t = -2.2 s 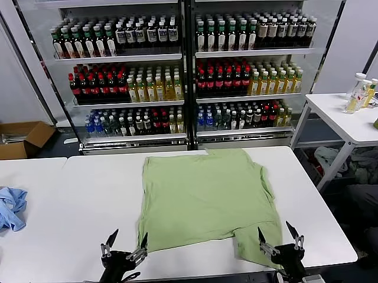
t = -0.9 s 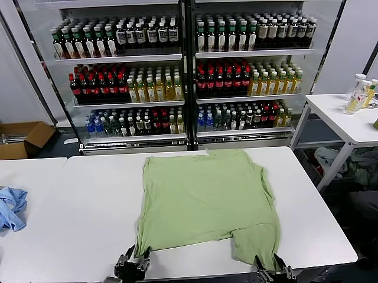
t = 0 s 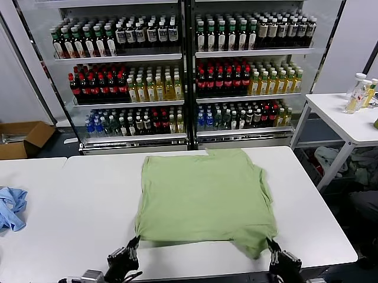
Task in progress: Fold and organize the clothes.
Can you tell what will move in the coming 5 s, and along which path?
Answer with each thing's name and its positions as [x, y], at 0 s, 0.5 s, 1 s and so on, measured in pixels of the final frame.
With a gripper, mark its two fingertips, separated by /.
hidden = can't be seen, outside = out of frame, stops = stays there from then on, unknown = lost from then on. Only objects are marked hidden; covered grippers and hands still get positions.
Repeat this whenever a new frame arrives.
green polo shirt: [207, 199] [205, 190] [204, 187] [203, 184] [203, 182] [203, 182] [203, 182] [203, 182] [202, 183] [201, 185] [198, 195]
robot's left gripper: [138, 230]/[139, 230] [136, 214]/[137, 214] [144, 205]/[145, 205] [146, 196]/[147, 196] [147, 190]/[148, 190] [144, 188]/[147, 188] [132, 199]/[149, 199] [135, 205]/[152, 205] [141, 208]/[146, 208] [144, 214]/[145, 214] [131, 226]/[132, 226]
robot's right gripper: [270, 230]/[268, 230] [268, 204]/[266, 205] [262, 183]/[260, 184] [258, 180]/[256, 180] [254, 179]/[253, 180] [252, 177]/[246, 180] [271, 187]/[252, 193] [281, 201]/[261, 204] [267, 204]/[261, 205] [263, 204]/[261, 205] [267, 217]/[265, 217]

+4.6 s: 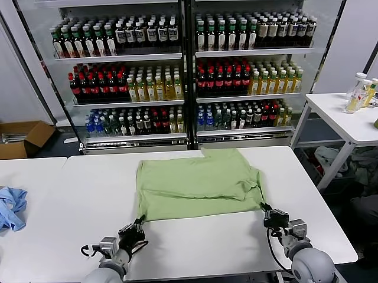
green polo shirt: [200, 186] [198, 197] [197, 209] [197, 221] stops
robot's left gripper: [142, 216]/[143, 216] [129, 231]/[131, 231] [123, 253]/[125, 253] [110, 254]/[121, 254] [98, 228]/[124, 229] [109, 202]/[133, 202] [119, 191]/[141, 192] [121, 192]/[141, 192] [130, 193]/[138, 193] [136, 194]/[137, 194] [134, 189]/[135, 189]
robot's right gripper: [264, 205]/[262, 205] [269, 221]/[267, 221] [274, 239]/[272, 240] [283, 233]/[269, 239] [278, 204]/[254, 211] [260, 179]/[238, 184] [245, 167]/[226, 171] [239, 167]/[221, 170] [232, 172]/[224, 173] [229, 170]/[228, 170] [237, 162]/[236, 163]

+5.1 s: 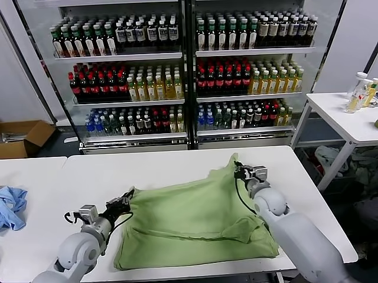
green polo shirt: [198, 221] [197, 224] [196, 232] [195, 236] [195, 236] [193, 237] [173, 235] [135, 230] [116, 225] [127, 226] [137, 227]
robot's left gripper: [133, 189]/[134, 189] [127, 198]/[128, 198] [126, 212]/[128, 212] [121, 214]/[130, 214] [114, 225]/[138, 226] [123, 232]/[137, 232] [119, 233]/[121, 233] [65, 213]/[67, 213] [70, 191]/[71, 191] [127, 194]/[128, 193] [157, 205]/[162, 203]
robot's right gripper: [240, 162]/[238, 162] [250, 176]/[249, 177] [260, 204]/[258, 204] [262, 211]/[252, 212] [268, 211]/[245, 215] [270, 210]/[245, 214] [270, 206]/[246, 209] [266, 200]/[242, 204] [263, 198]/[239, 202] [261, 195]/[237, 200] [261, 195]/[237, 200]

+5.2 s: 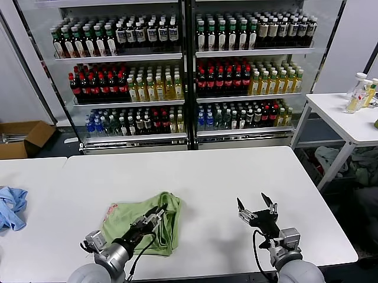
green polo shirt: [142, 227] [142, 227] [142, 227] [144, 227] [131, 223] [90, 211] [87, 205] [120, 206] [148, 207] [162, 206] [176, 204]
robot's left gripper: [158, 207]/[167, 204] [110, 208]/[131, 204] [107, 216]/[127, 211] [119, 216]/[126, 213] [114, 207]/[115, 206] [57, 179]/[59, 179] [81, 187]/[83, 187] [140, 194]/[141, 194] [183, 194]/[184, 194] [198, 185]/[204, 184] [176, 178]/[195, 177]
robot's right gripper: [261, 196]/[237, 200] [260, 195]/[236, 200] [262, 195]/[238, 200] [264, 194]/[240, 199] [265, 193]/[241, 197] [265, 191]/[240, 195] [265, 191]/[240, 195] [263, 191]/[239, 195] [263, 189]/[239, 193] [260, 187]/[237, 192] [250, 188]/[227, 192]

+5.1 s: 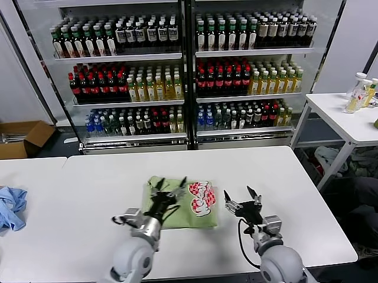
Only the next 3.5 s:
robot's left gripper: [165, 177]/[185, 176] [117, 183]/[140, 181] [103, 191]/[127, 188] [100, 193]/[125, 190] [100, 193]/[125, 190] [103, 193]/[128, 191] [103, 195]/[129, 193] [103, 196]/[129, 194]
robot's right gripper: [245, 189]/[223, 192] [230, 190]/[209, 192] [218, 191]/[206, 193] [217, 189]/[216, 189] [219, 178]/[218, 179] [242, 171]/[229, 175] [269, 178]/[244, 183] [282, 185]/[255, 191]

